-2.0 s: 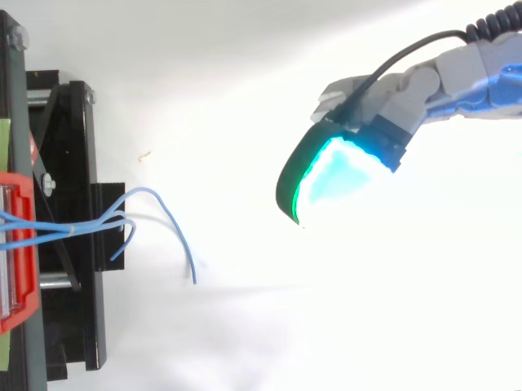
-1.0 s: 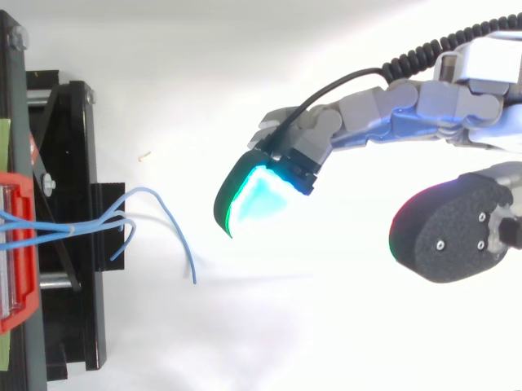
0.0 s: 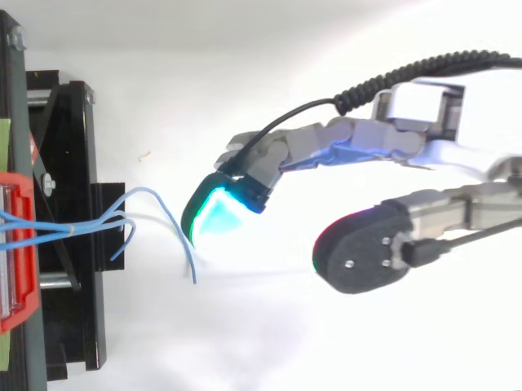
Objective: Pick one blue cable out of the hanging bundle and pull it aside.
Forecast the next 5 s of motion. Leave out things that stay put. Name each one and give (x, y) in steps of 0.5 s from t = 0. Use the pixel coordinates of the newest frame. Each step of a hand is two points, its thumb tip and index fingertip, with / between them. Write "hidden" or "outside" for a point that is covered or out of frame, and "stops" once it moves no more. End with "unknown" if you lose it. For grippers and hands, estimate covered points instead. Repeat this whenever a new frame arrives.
blue cable: (116, 205) (116, 205) (116, 205) (116, 205) (115, 216) (112, 239) (110, 251) (108, 256) (109, 257) (110, 256) (112, 254)
blue cable: (82, 226) (82, 226) (82, 226) (82, 226) (82, 230) (84, 239) (85, 249) (86, 253) (88, 254) (90, 253) (93, 251)
blue cable: (85, 232) (85, 232) (85, 232) (85, 232) (85, 235) (86, 243) (87, 252) (88, 257) (89, 258) (91, 256) (93, 254)
small tan rubber band: (72, 231) (72, 231) (72, 231) (72, 231) (72, 232) (73, 239) (75, 246) (75, 249) (77, 249) (79, 248) (80, 246)
five-fingered robot hand: (315, 258)/(196, 244) (241, 223)/(162, 225) (203, 196)/(132, 194) (123, 210)/(68, 207) (102, 258)/(55, 248) (100, 289)/(58, 272) (95, 299)/(60, 280) (91, 308)/(60, 289) (88, 309)/(62, 293) (86, 307)/(65, 293) (83, 304)/(69, 293)

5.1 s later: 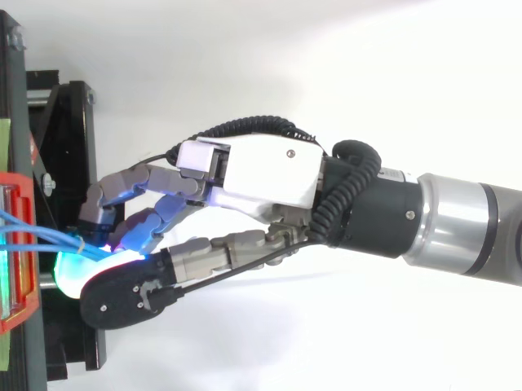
blue cable: (113, 254) (114, 249) (117, 233) (121, 215) (126, 205) (126, 199) (126, 196) (126, 192) (126, 187) (126, 191) (127, 195)
blue cable: (93, 251) (95, 248) (98, 232) (106, 218) (109, 209) (108, 213) (107, 220) (106, 224) (105, 223) (106, 224) (106, 229)
blue cable: (94, 254) (95, 251) (99, 236) (104, 220) (108, 210) (109, 212) (109, 214) stops
small tan rubber band: (81, 246) (83, 240) (86, 231) (86, 217) (84, 206) (80, 206) (84, 219) (87, 227) (89, 228) (94, 236) (88, 241)
five-fingered robot hand: (82, 303)/(69, 293) (80, 301)/(66, 294) (88, 279)/(77, 279) (88, 242)/(79, 258) (87, 235)/(86, 247) (106, 255)/(90, 247) (108, 258)/(94, 244) (106, 249)/(96, 241) (96, 222)/(95, 240) (105, 250)/(101, 239) (117, 266)/(98, 239)

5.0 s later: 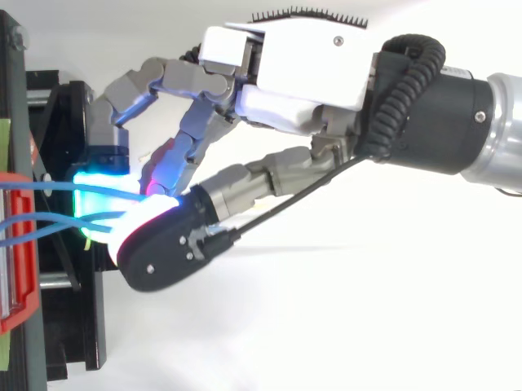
blue cable: (127, 195) (127, 191) (129, 189) (130, 189) (130, 189) (135, 191) (142, 192) (144, 196) (142, 202) (141, 209) (140, 210)
blue cable: (106, 229) (106, 226) (106, 244) (105, 246) (103, 224) (101, 214) stops
blue cable: (111, 216) (111, 218) (117, 236) (117, 248) (106, 251) (98, 253) (91, 255) (85, 251) (84, 247) stops
small tan rubber band: (88, 241) (89, 239) (100, 251) (107, 256) (108, 254) (108, 255) (108, 257) (107, 254) (106, 249) stops
five-fingered robot hand: (117, 266)/(98, 239) (99, 235)/(101, 239) (103, 217)/(101, 236) (105, 210)/(102, 234) (106, 221)/(105, 233) (126, 223)/(126, 231) (158, 218)/(158, 226) (168, 221)/(167, 233) (174, 228)/(168, 238) (183, 237)/(169, 243) (184, 239)/(168, 244)

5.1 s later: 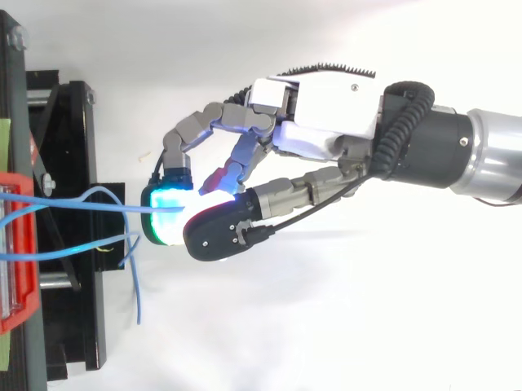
five-fingered robot hand: (184, 239)/(167, 244) (184, 239)/(167, 244) (186, 238)/(167, 244) (184, 229)/(168, 244) (177, 214)/(169, 244) (176, 210)/(169, 244) (179, 217)/(171, 244) (180, 222)/(172, 244) stops

